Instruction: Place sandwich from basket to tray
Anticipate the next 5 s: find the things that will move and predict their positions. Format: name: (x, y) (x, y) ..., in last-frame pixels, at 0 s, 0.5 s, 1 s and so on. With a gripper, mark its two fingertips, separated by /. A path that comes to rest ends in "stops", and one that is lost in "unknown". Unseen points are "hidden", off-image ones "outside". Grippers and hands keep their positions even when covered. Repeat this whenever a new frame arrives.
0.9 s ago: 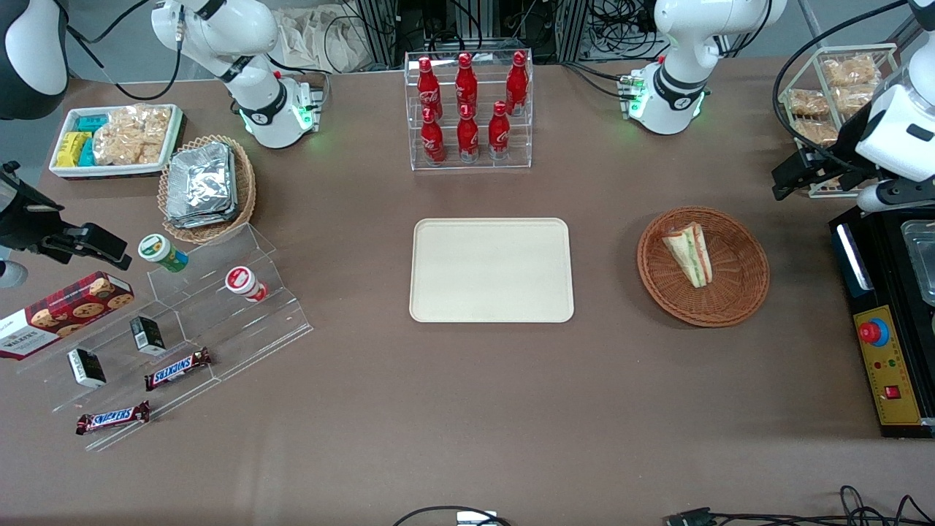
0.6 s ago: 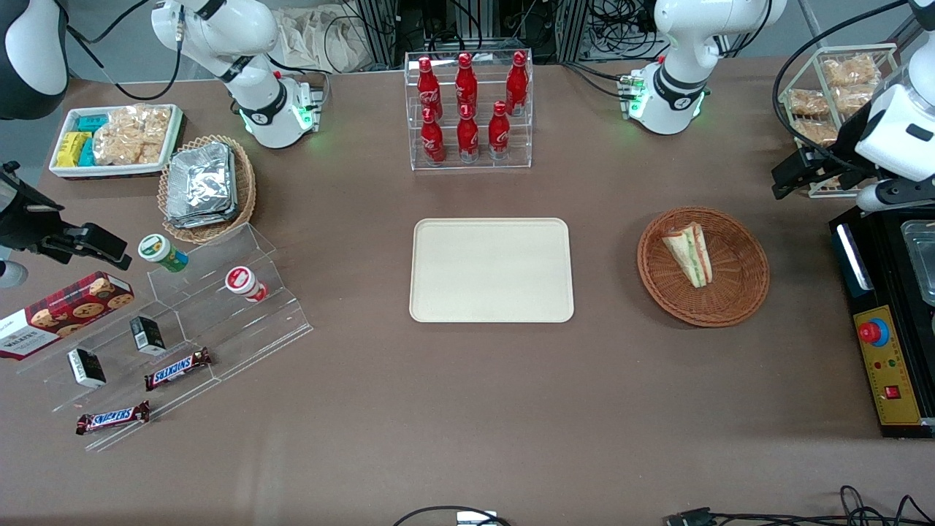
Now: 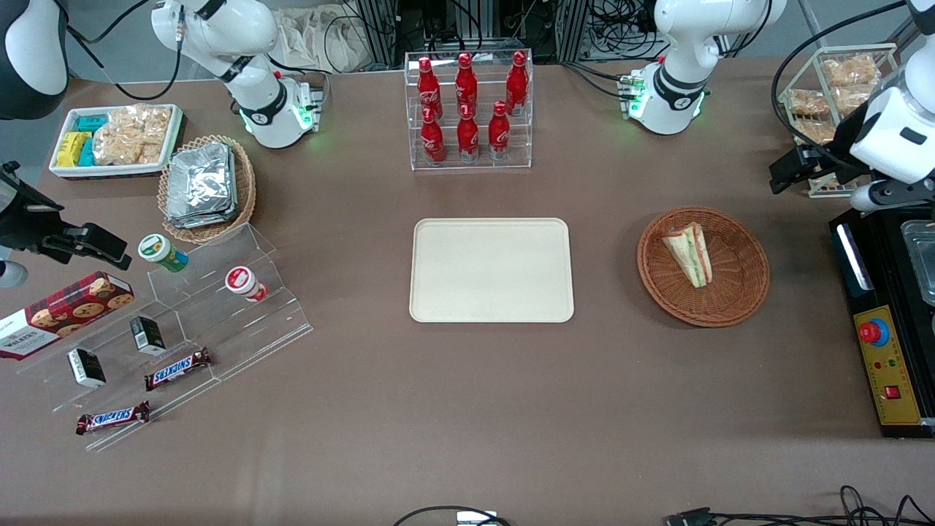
wrapped triangular sandwich: (690, 254) (690, 254) (690, 254) (690, 254) (690, 254) (690, 254) (690, 254) (692, 254) (728, 236) (774, 211) (734, 206)
gripper: (775, 188)/(836, 178) (760, 167)/(812, 145) (744, 157)/(791, 134) (720, 206)/(761, 187) (697, 241)/(733, 222) (681, 253)/(715, 235) (685, 251)/(706, 240) (690, 250)/(701, 244) (723, 235)/(730, 232) (792, 191)/(801, 188) (750, 202)/(761, 200)

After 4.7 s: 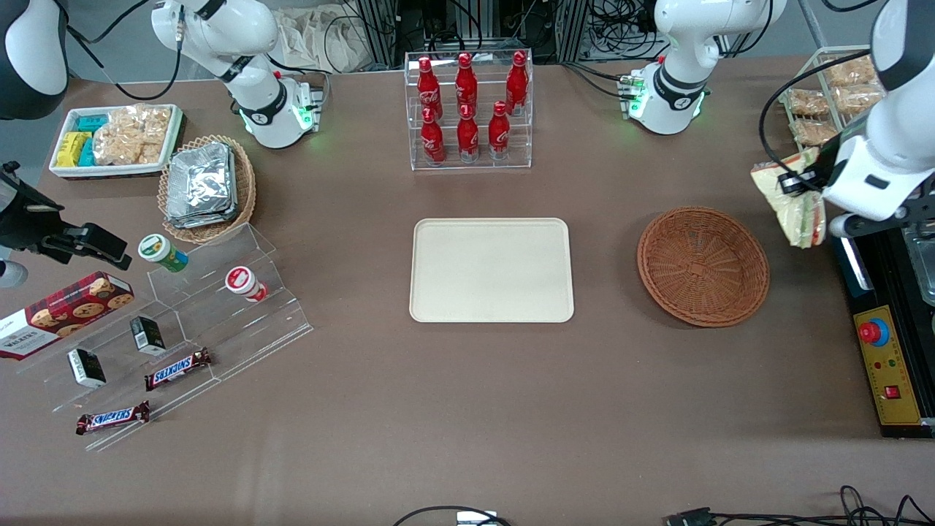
wrapped triangular sandwich: (795, 200) (684, 210) (586, 219) hidden hidden hidden hidden hidden (542, 276) stops
gripper: (792, 190)/(802, 187) (693, 200)/(703, 200) (580, 197)/(589, 197) (569, 220)/(578, 220) (549, 253)/(556, 253) (545, 268)/(552, 267) (542, 268)/(552, 268) (531, 269)/(567, 266) (544, 260)/(588, 254) (609, 220)/(662, 211) (724, 211)/(782, 202)

